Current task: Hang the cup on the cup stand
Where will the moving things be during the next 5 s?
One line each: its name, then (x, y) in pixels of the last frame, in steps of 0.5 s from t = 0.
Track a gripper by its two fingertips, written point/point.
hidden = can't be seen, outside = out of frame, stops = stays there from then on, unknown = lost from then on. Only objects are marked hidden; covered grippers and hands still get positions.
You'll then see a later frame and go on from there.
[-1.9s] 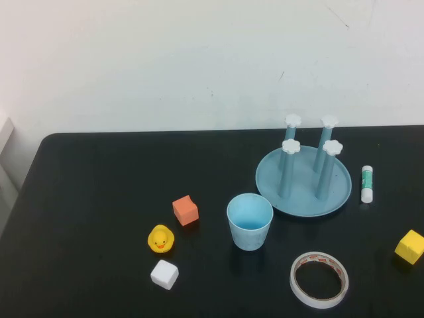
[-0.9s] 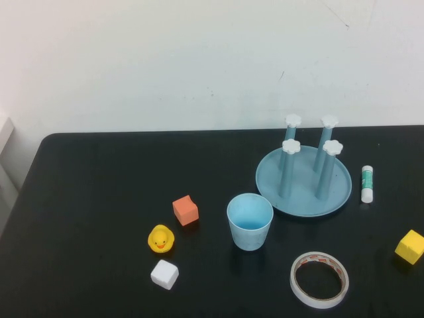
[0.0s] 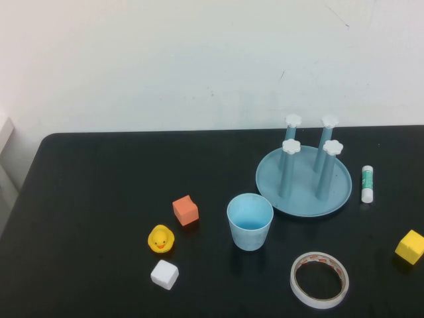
robot's right gripper: outside outside outside outside outside (309, 204)/(311, 202) (254, 200)/(267, 186) (252, 209)/(266, 196) (256, 221)/(270, 209) (245, 195)/(258, 181) (257, 219)/(269, 206)

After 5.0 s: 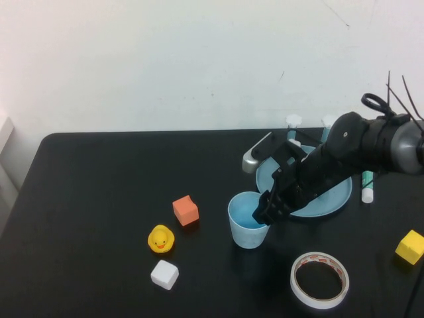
light blue plastic cup: (250, 219) (255, 226) (184, 114) (54, 174) (11, 215) (4, 254) (3, 247) (2, 228) (23, 175) (76, 71) (231, 54)
robot's left gripper: outside outside outside outside outside outside outside outside outside/(13, 130) (82, 11)/(122, 42) (242, 16)/(274, 43)
robot's right gripper: (257, 219)/(269, 206) (263, 215)/(263, 214) (191, 98)/(192, 97) (36, 141)/(37, 139) outside outside outside (51, 230)/(55, 187) (296, 195)/(296, 192) outside outside

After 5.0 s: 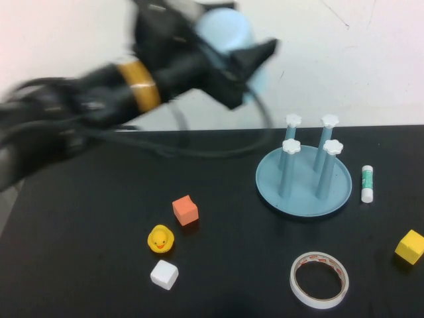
light blue plastic cup: (231, 54) (301, 81) (297, 102) (286, 130) (288, 133) (290, 133) (285, 133) stops
robot's left gripper: (242, 16)/(274, 43) (312, 48)/(337, 71) (306, 75)/(330, 95) (293, 82)/(323, 96) (325, 37)/(337, 47) outside outside outside (10, 214)/(11, 214) outside outside

